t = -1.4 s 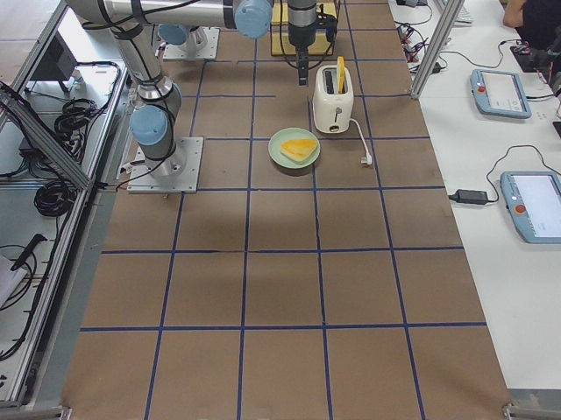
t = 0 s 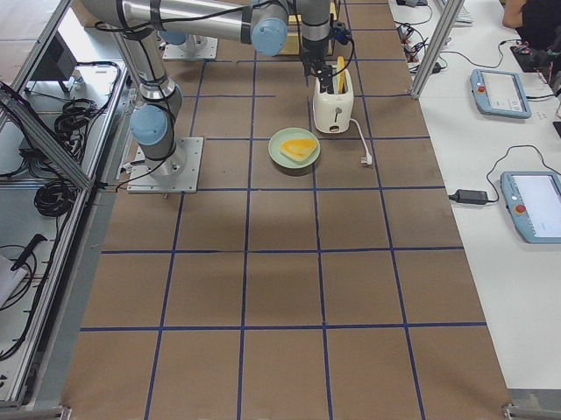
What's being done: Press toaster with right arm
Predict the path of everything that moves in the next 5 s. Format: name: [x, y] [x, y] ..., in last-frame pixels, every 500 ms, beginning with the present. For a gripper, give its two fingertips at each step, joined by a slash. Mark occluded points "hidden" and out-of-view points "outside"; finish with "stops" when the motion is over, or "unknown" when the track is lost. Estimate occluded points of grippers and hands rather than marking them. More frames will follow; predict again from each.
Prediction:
toaster lever: [338, 110] [338, 110] [338, 110] [338, 112] [338, 113] [337, 115] [337, 118] [337, 121] stops
black robot gripper: [308, 87]/[330, 94] [316, 90]/[339, 98] [329, 103]/[339, 105] [333, 108]/[339, 108] [334, 111]/[339, 111] [336, 114]/[339, 114] [336, 117]/[340, 117] [336, 120]/[340, 120] stops

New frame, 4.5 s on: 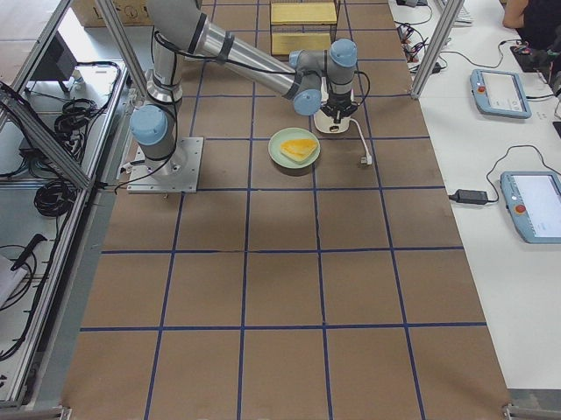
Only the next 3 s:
toaster lever: [337, 124] [337, 124] [338, 119] [338, 110] stops
black robot gripper: [336, 123]/[339, 123] [336, 123]/[340, 123] [338, 120]/[342, 121] [336, 111]/[345, 113] [321, 95]/[336, 98] [310, 82]/[317, 88] [300, 70]/[298, 77]

